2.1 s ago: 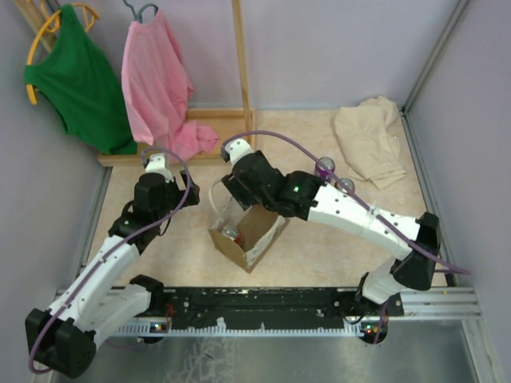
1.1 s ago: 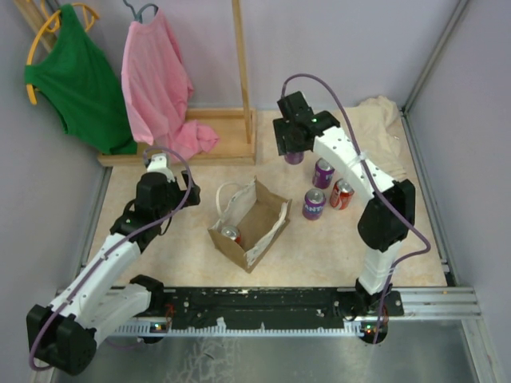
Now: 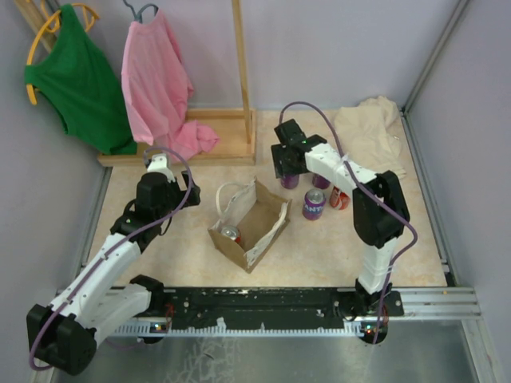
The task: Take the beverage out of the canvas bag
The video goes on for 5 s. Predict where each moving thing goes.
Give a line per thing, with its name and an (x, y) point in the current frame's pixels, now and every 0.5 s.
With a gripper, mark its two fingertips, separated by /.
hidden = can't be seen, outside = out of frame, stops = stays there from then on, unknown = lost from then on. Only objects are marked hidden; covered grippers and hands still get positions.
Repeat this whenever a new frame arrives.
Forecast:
red cola can: (232, 239) (232, 239) (232, 239) (232, 239) (232, 239) (232, 246) (228, 247) (238, 241) (244, 240) stops
brown canvas bag: (249, 226) (249, 226) (249, 226) (249, 226) (249, 226) (248, 230) (248, 230) (259, 229) stops
robot's right gripper: (282, 175)/(300, 172) (281, 175)/(301, 172) (280, 168)/(304, 164) (255, 155)/(277, 148) (233, 218)/(249, 206) (220, 248)/(239, 229) (215, 246)/(235, 228) (229, 230)/(251, 213) (230, 232)/(252, 215) (230, 245)/(252, 226) (234, 246)/(253, 230)

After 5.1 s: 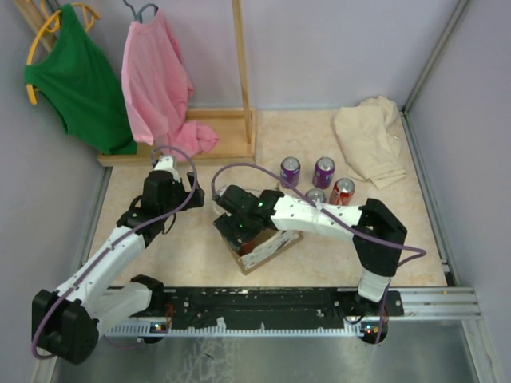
red cola can: (244, 242) (244, 241) hidden hidden hidden (297, 183) (278, 190) (282, 183) (275, 182) (259, 173) (275, 172)
brown canvas bag: (259, 230) (259, 230) (259, 229) (259, 223) (259, 223) (259, 223) (243, 230) (245, 228) (245, 232) (240, 239) (240, 239)
robot's right gripper: (234, 245)/(252, 230) (236, 242)/(251, 230) (241, 221)/(257, 207) (266, 163)/(287, 153) (308, 155)/(330, 151) (288, 181)/(308, 175) (264, 194)/(281, 186) (277, 179)/(296, 173) (265, 188)/(282, 181) (246, 167)/(264, 158) (270, 177)/(289, 171)

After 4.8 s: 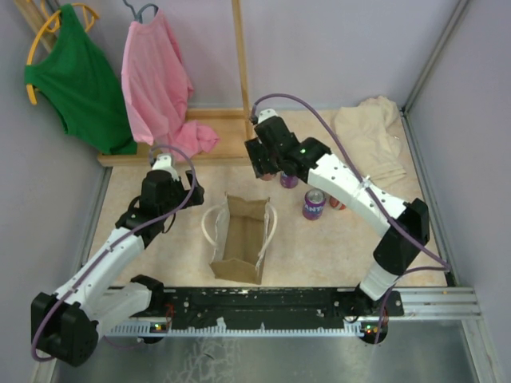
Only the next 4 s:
red cola can: (267, 165) (289, 185) (285, 188) (283, 192) stops
robot's left gripper: (176, 193)/(203, 189) (177, 193)/(203, 189) (177, 194)/(203, 189) (177, 194)/(203, 190) (177, 194)/(203, 190) (177, 194)/(203, 190) (173, 187)/(200, 182) (158, 180)/(186, 173) (133, 183)/(161, 171)
robot's right gripper: (258, 166)/(277, 159) (278, 184)/(296, 178) (276, 189)/(294, 184) (273, 192)/(291, 187) (273, 192)/(291, 187) (271, 194)/(297, 187) (278, 159)/(309, 152) (364, 141)/(400, 151) (395, 154)/(429, 174)

